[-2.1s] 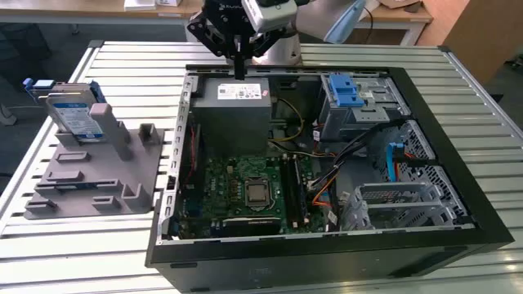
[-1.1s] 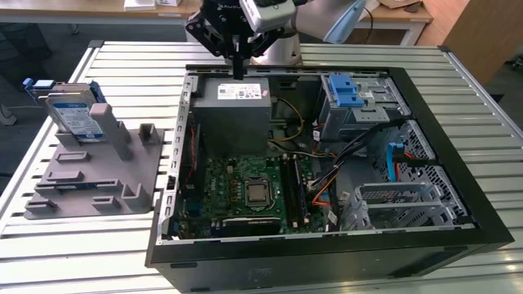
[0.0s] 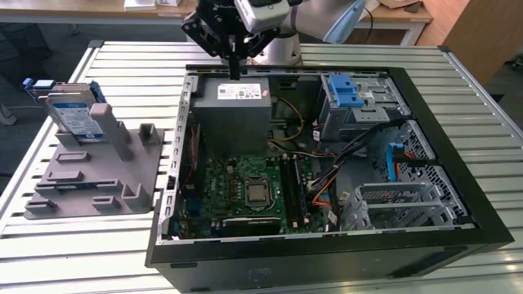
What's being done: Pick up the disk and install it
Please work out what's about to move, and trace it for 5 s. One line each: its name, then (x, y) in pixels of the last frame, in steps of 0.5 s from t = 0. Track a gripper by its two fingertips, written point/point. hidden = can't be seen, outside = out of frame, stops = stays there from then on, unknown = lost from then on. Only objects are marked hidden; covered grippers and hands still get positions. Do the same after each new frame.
black robot gripper: (233, 79)/(238, 79) (231, 79)/(236, 79) (230, 79)/(235, 79) (229, 79)/(233, 79) (228, 80)/(233, 80) (225, 80)/(230, 80) (222, 80)/(227, 80) (220, 80)/(224, 80) stops

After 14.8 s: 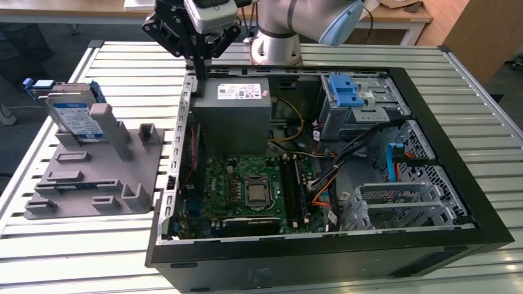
black robot gripper: (199, 79)/(204, 79) (199, 79)/(204, 79) (197, 79)/(202, 79) (195, 78)/(200, 78) (193, 76)/(198, 76) (192, 75)/(197, 75) (190, 73)/(195, 73) (188, 72)/(193, 72) (180, 68)/(185, 68) (172, 66)/(177, 66) (163, 65)/(168, 65)

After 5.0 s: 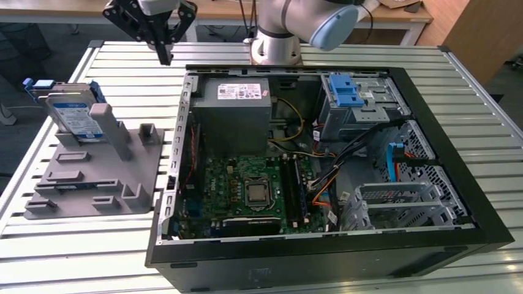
black robot gripper: (163, 65)/(168, 65) (157, 63)/(162, 63) (154, 63)/(159, 63) (154, 63)/(159, 63) (153, 63)/(158, 63) (151, 63)/(156, 63) (149, 63)/(154, 63) (146, 63)/(151, 63) (142, 62)/(147, 62) stops

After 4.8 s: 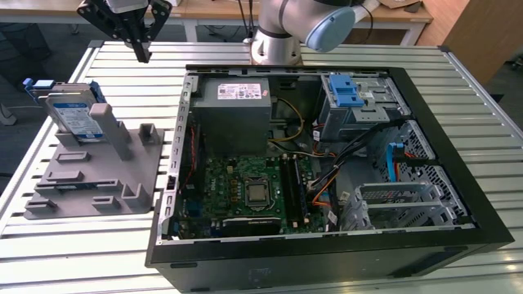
black robot gripper: (141, 62)/(146, 62) (139, 62)/(143, 62) (136, 62)/(141, 62) (133, 62)/(138, 62) (130, 61)/(135, 61) (128, 61)/(133, 61) (127, 61)/(132, 61) (123, 62)/(127, 62) (121, 62)/(125, 62) (117, 63)/(122, 63) (108, 63)/(113, 63)

